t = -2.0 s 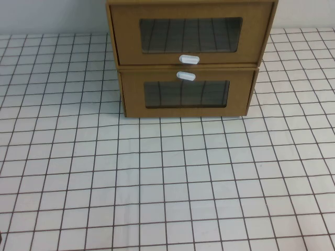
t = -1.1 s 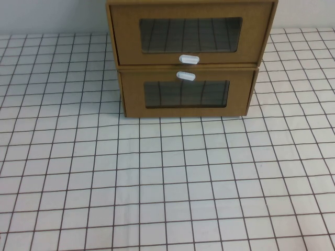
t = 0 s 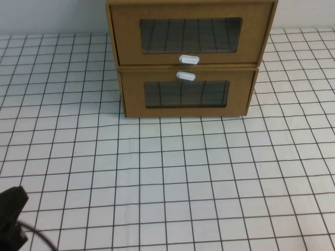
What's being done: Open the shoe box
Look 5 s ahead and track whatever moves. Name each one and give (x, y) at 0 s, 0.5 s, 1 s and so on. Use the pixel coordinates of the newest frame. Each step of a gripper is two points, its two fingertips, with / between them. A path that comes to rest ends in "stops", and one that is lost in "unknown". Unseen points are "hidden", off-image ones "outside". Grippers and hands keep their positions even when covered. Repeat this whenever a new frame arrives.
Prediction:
left gripper: (20, 187)/(27, 197) (71, 24)/(72, 36) outside outside outside outside outside outside outside outside outside
right gripper: outside outside outside outside outside outside (310, 148)/(308, 161) (242, 116)/(235, 142) (231, 76)/(204, 128) (216, 69)/(199, 110) (201, 63)/(194, 92)

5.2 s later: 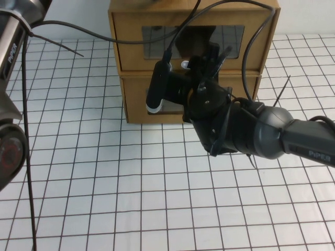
brown cardboard shoe box drawer: (193, 40) (192, 39) (192, 40) (193, 43) (192, 47) (190, 51) (192, 60) (195, 74) (196, 82) stops
right gripper: (195, 60)/(192, 85) (192, 59)/(191, 71) (192, 62)/(190, 71) (194, 68)/(192, 78) (193, 78)/(191, 87) (192, 88)/(190, 97) (194, 109)/(193, 117) (198, 136)/(197, 145) (221, 141)/(204, 167) (272, 110)/(216, 181) (313, 86)/(225, 192)

